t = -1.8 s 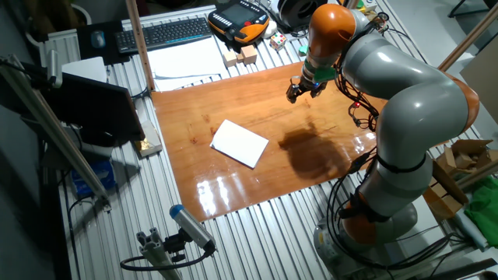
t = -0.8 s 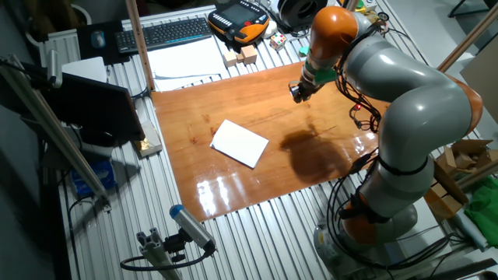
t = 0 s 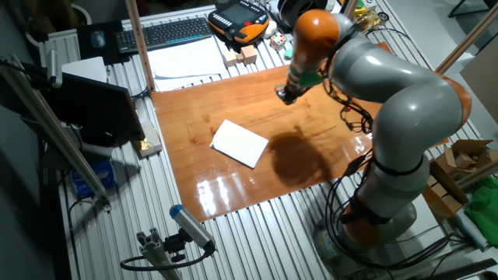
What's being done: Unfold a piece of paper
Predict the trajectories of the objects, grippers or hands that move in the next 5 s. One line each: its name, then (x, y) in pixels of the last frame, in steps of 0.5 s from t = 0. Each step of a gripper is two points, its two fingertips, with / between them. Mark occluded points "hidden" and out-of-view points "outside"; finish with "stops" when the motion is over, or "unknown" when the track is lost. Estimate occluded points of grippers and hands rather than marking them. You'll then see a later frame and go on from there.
gripper: (287, 102)/(287, 102) (279, 108)/(279, 108) (274, 113)/(274, 113) (269, 117)/(269, 117) (268, 118)/(268, 118) (268, 118)/(268, 118) (268, 118)/(268, 118) (267, 118)/(267, 118) (255, 118)/(255, 118) (242, 124)/(242, 124) (230, 130)/(230, 130)

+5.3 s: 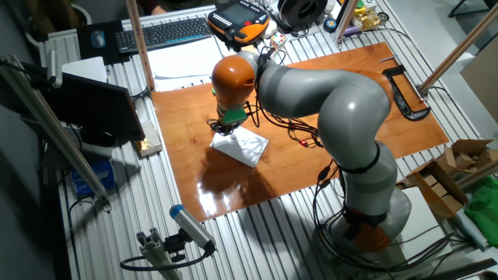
gripper: (226, 133)/(226, 133) (224, 135)/(224, 135) (223, 136)/(223, 136) (223, 136)/(223, 136) (223, 136)/(223, 136) (218, 137)/(221, 136) (213, 139)/(219, 138) (209, 141)/(216, 140) stops

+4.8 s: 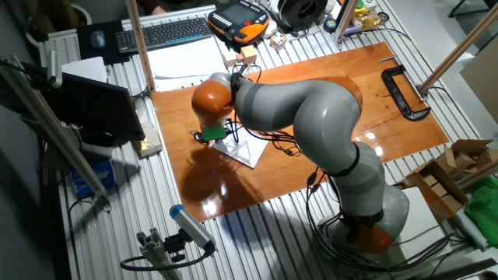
gripper: (208, 142)/(215, 141) (209, 142)/(216, 140) (210, 142)/(215, 141) (213, 141)/(213, 141) (213, 139)/(214, 139) (215, 134)/(215, 134) (215, 132)/(215, 132) (216, 130)/(216, 130) (217, 128)/(217, 128) stops

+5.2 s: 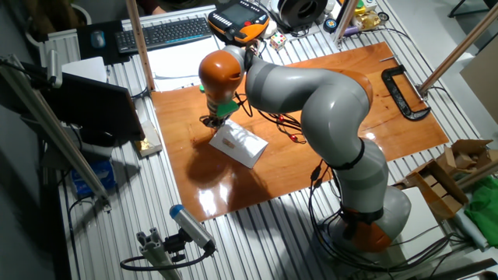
gripper: (218, 125)/(218, 125) (218, 125)/(218, 125) (218, 125)/(218, 125) (218, 126)/(218, 125) (219, 124)/(219, 124) (225, 118)/(225, 118) (228, 114)/(228, 114) (230, 112)/(230, 111) (232, 109)/(232, 109) stops

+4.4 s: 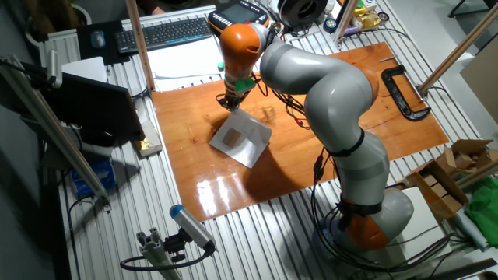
gripper: (232, 109)/(232, 109) (231, 108)/(231, 108) (232, 106)/(233, 105) (232, 105)/(235, 104) (229, 106)/(237, 103) (227, 106)/(236, 102) (227, 105)/(236, 101) (227, 104)/(236, 100) (229, 103)/(238, 99) (234, 102)/(244, 98) (235, 102)/(245, 98)

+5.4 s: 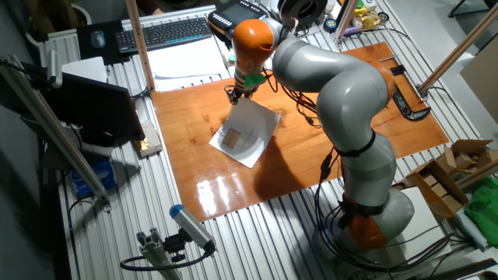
gripper: (235, 102)/(244, 98) (235, 102)/(244, 99) (238, 101)/(246, 96) (244, 97)/(253, 92) (244, 98)/(253, 94) (239, 105)/(245, 102) (240, 108)/(240, 108) (238, 112)/(238, 112) stops

